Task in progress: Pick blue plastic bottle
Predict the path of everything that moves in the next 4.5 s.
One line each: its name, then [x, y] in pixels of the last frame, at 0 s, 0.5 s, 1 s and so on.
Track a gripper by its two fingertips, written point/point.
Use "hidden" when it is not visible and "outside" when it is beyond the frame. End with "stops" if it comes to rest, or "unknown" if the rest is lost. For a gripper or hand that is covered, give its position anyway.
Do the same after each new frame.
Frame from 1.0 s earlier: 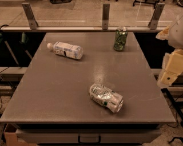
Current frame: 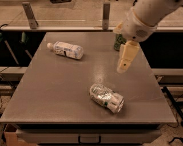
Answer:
clear plastic bottle with blue-white label: [66, 50] [66, 50] [66, 50] [66, 50] [66, 50] [66, 50] [66, 51] [65, 49] [64, 42] [62, 39]
robot gripper: [120, 72]/[120, 67] [97, 66]/[96, 62] [98, 65]/[97, 61] [81, 58]/[80, 54] [66, 56]/[67, 51] [57, 56]/[59, 50] [57, 56]/[60, 49] [57, 52]/[61, 45] [56, 45]/[59, 39] [55, 41]/[58, 34]

